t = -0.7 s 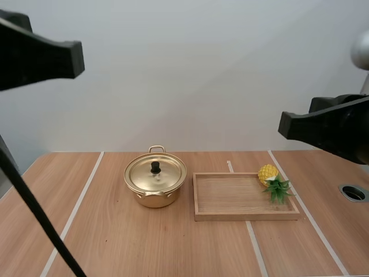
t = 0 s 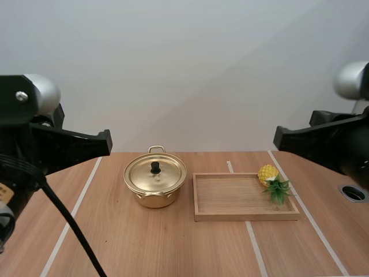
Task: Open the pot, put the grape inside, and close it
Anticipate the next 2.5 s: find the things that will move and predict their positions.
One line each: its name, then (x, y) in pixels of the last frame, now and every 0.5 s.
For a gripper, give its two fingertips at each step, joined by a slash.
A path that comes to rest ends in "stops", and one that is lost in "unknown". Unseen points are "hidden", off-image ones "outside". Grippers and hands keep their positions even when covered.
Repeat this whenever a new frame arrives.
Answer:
robot's left gripper: (46, 104)/(46, 104) (53, 113)/(53, 113) (85, 141)/(85, 141) (107, 175)/(107, 175) (104, 192)/(104, 192) (104, 197)/(104, 197)
robot's right gripper: (323, 112)/(323, 112) (298, 153)/(298, 153) (289, 158)/(289, 158) (271, 198)/(271, 198) (273, 205)/(273, 205) (275, 205)/(275, 205)

